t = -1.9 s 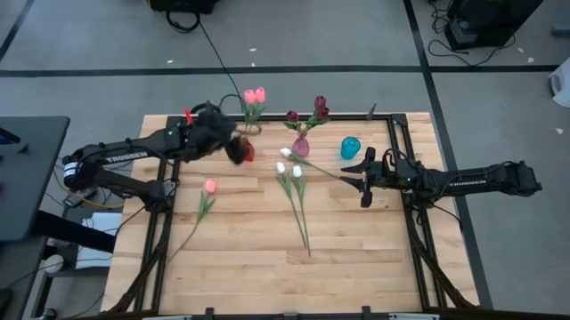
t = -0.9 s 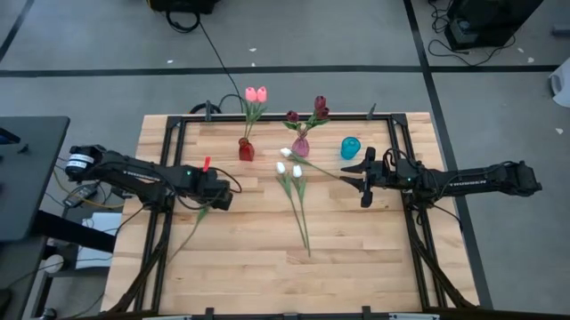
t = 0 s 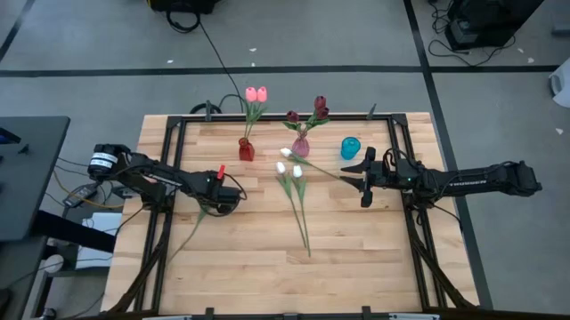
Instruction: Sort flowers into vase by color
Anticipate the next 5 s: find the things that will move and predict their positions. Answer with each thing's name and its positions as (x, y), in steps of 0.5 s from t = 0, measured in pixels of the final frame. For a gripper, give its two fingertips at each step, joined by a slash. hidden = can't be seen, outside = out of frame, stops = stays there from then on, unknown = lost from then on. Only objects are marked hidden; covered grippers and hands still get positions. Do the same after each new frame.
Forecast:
pink tulip: (194, 222) (212, 210) (230, 198) (248, 185) (261, 171) (264, 165) (266, 153) (269, 150) (275, 151) (275, 145) (269, 142)
robot's left gripper: (209, 197)/(213, 199) (222, 192)/(222, 192) (249, 177)/(250, 177) (273, 164)/(274, 164) (279, 165)/(279, 165) (281, 160)/(281, 160) (277, 139)/(277, 140) (277, 136)/(277, 137) (289, 145)/(289, 145) (288, 133)/(288, 134) (272, 129)/(272, 130)
robot's right gripper: (340, 177)/(341, 169) (340, 177)/(341, 169) (340, 177)/(341, 170) (340, 178)/(341, 170) (343, 169)/(344, 162) (341, 161)/(342, 154) stops

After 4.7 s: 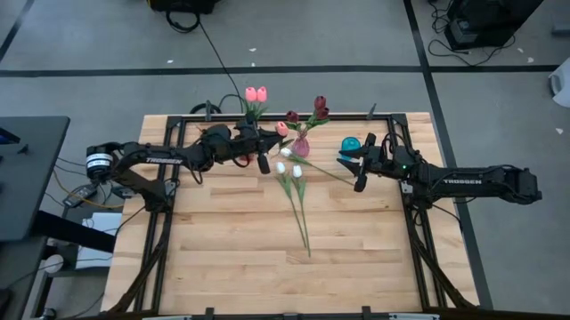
pink tulip: (275, 143) (265, 140) (255, 138) (251, 139) (248, 140) (244, 140) (244, 139) (245, 137) (242, 134) (236, 129) (235, 128)
robot's left gripper: (286, 133)/(286, 134) (272, 133)/(272, 134) (261, 129)/(261, 129) (252, 128)/(253, 128) (254, 134)/(254, 134) (247, 134)/(247, 134) (241, 127)/(241, 127) (248, 129)/(248, 129) (243, 124)/(243, 124) (236, 114)/(236, 114) (236, 116)/(236, 116)

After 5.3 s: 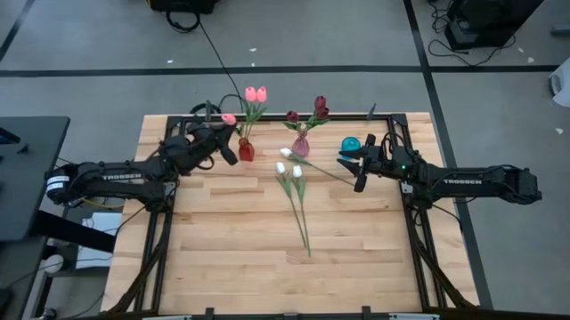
pink tulip: (235, 132) (229, 138) (231, 142) (238, 147) (246, 152) stops
white tulip: (318, 168) (318, 168) (318, 168) (318, 168) (318, 168) (318, 168) (318, 168) (318, 170) (320, 177) (322, 185) (330, 185)
robot's left gripper: (235, 121)/(237, 122) (228, 124)/(238, 133) (225, 136)/(232, 147) (232, 155)/(238, 165) (233, 169)/(238, 178) (235, 169)/(239, 178) (237, 175)/(239, 186) stops
robot's right gripper: (337, 159)/(339, 152) (337, 161)/(339, 155) (336, 165)/(339, 160) (328, 174)/(332, 169) (312, 189)/(316, 184) (309, 177)/(315, 169) (312, 169)/(316, 162) (311, 169)/(314, 164) (318, 179)/(319, 178) (317, 184)/(317, 184) (326, 184)/(326, 184)

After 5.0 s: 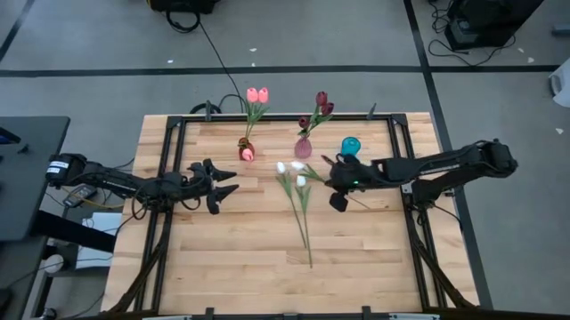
white tulip: (330, 185) (331, 181) (333, 175) (339, 159) (346, 140) (349, 130) (352, 120) (350, 118) (347, 122) (343, 126) (343, 126)
robot's left gripper: (237, 175)/(239, 186) (236, 172)/(238, 184) (236, 172)/(238, 183) (235, 169)/(238, 180) (235, 169)/(238, 179) (234, 167)/(237, 178) (234, 167)/(237, 178) (234, 168)/(238, 178) (235, 168)/(238, 179) (235, 168)/(238, 179) (233, 164)/(235, 175)
robot's right gripper: (326, 184)/(326, 184) (329, 183)/(329, 182) (334, 175)/(334, 175) (339, 160)/(339, 160) (346, 137)/(346, 137) (358, 108)/(358, 108) (356, 110)/(356, 110) (348, 124)/(351, 121) (350, 133)/(355, 127) (352, 142)/(356, 137) (350, 161)/(354, 156)

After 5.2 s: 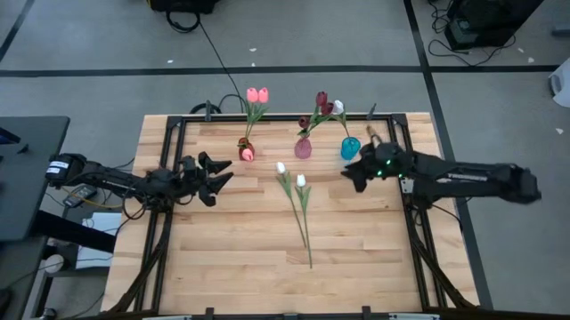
white tulip: (305, 220) (305, 220) (305, 220) (305, 220) (316, 220) (312, 202) (328, 174) (353, 142) (363, 114) (357, 112) (349, 118)
white tulip: (291, 204) (291, 204) (291, 204) (291, 204) (264, 219) stops
robot's left gripper: (232, 162)/(233, 173) (232, 163)/(234, 174) (233, 163)/(234, 174) (232, 162)/(234, 174) (233, 163)/(238, 176) (225, 152)/(231, 164) (228, 154)/(234, 167) (236, 159)/(242, 171) stops
robot's right gripper: (341, 173)/(345, 167) (324, 199)/(329, 192) (303, 217)/(309, 210) (303, 217)/(308, 213) (311, 217)/(311, 217) (311, 200)/(311, 200) (328, 177)/(328, 177) (353, 144)/(353, 144) (360, 118)/(360, 118) (355, 114)/(355, 114) (349, 120)/(350, 119)

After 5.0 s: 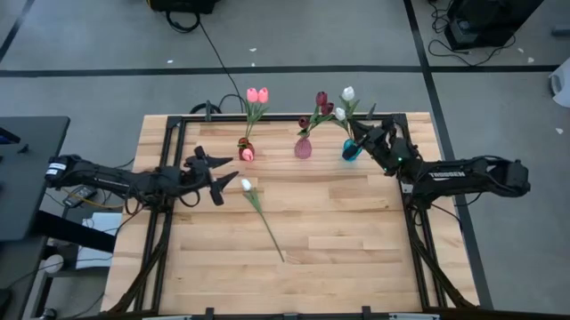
white tulip: (349, 118) (346, 138) stops
robot's left gripper: (234, 159)/(239, 172) (233, 164)/(238, 176) (232, 163)/(237, 175) (234, 165)/(238, 178) (231, 165)/(235, 178) (232, 165)/(235, 178) (233, 171)/(235, 185) (225, 163)/(229, 177) stops
robot's right gripper: (349, 120)/(350, 119) (346, 131)/(350, 128) (350, 132)/(357, 127) (353, 128)/(362, 122) (353, 136)/(363, 126) (318, 189)/(325, 178) (294, 201)/(301, 191) (277, 215)/(284, 204) (261, 221)/(266, 210) (263, 223)/(266, 216) (273, 217)/(273, 217)

